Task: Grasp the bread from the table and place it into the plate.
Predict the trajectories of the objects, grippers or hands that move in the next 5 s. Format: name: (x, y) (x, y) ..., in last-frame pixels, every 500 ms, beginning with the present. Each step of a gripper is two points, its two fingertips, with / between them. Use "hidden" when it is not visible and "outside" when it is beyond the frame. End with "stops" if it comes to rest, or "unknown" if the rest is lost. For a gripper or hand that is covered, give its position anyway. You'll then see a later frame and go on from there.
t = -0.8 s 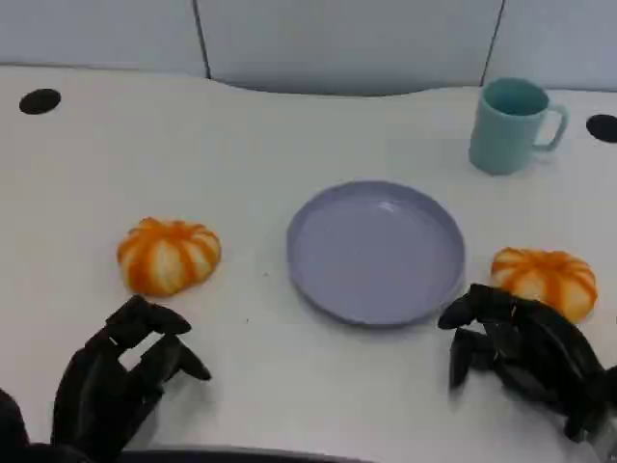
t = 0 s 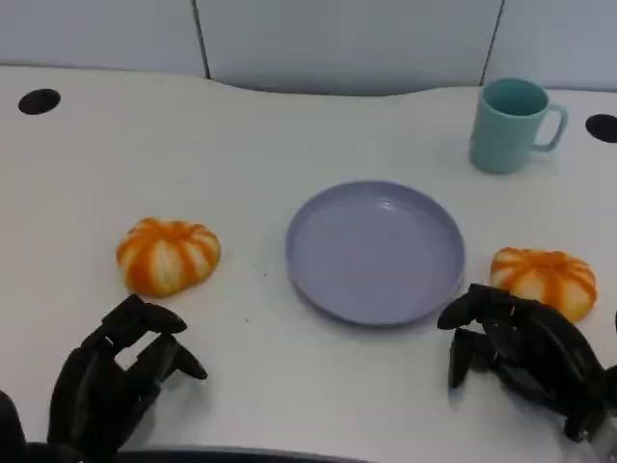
orange-striped bread roll: (169, 257) (169, 257) (169, 257) (169, 257) (169, 257) (169, 257) (169, 257) (172, 258) (176, 259) (179, 251) (211, 206)
left gripper: (205, 376)/(185, 327) (198, 371)/(181, 321) (209, 341)/(214, 272) (188, 322)/(204, 215) (174, 304)/(191, 213) (162, 288)/(180, 214) (160, 285)/(177, 227) (163, 285)/(181, 234) (165, 285)/(185, 241) (169, 277)/(188, 238) (199, 238)/(219, 192)

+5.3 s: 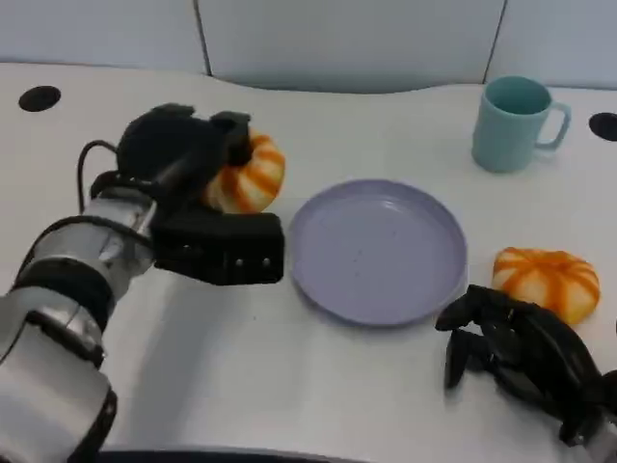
orange-striped bread roll: (235, 175) (319, 172) (338, 188) (357, 205) (371, 225) (362, 258) stops
left gripper: (220, 211)/(242, 160) (296, 207)/(327, 157) (313, 221)/(344, 171) (329, 235)/(362, 185) (339, 248)/(374, 197) (325, 258)/(365, 199) (340, 246)/(360, 170) (331, 256)/(331, 175) (301, 277)/(294, 205) (271, 298)/(257, 235) (251, 325)/(233, 268)
right gripper: (449, 388)/(438, 327) (445, 390)/(435, 329) (443, 389)/(433, 328) (440, 388)/(432, 327) (438, 387)/(431, 326) (438, 387)/(431, 326) (437, 386)/(430, 326) (437, 385)/(429, 326) (437, 386)/(427, 327) (438, 387)/(426, 328) (442, 387)/(430, 327)

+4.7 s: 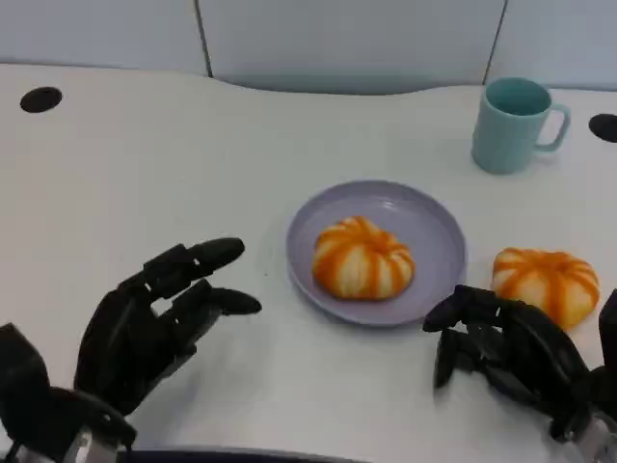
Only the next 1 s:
left gripper: (259, 307)/(242, 247) (245, 336)/(226, 281) (231, 366)/(211, 316)
right gripper: (438, 387)/(425, 328) (445, 387)/(432, 327) (453, 388)/(440, 326)

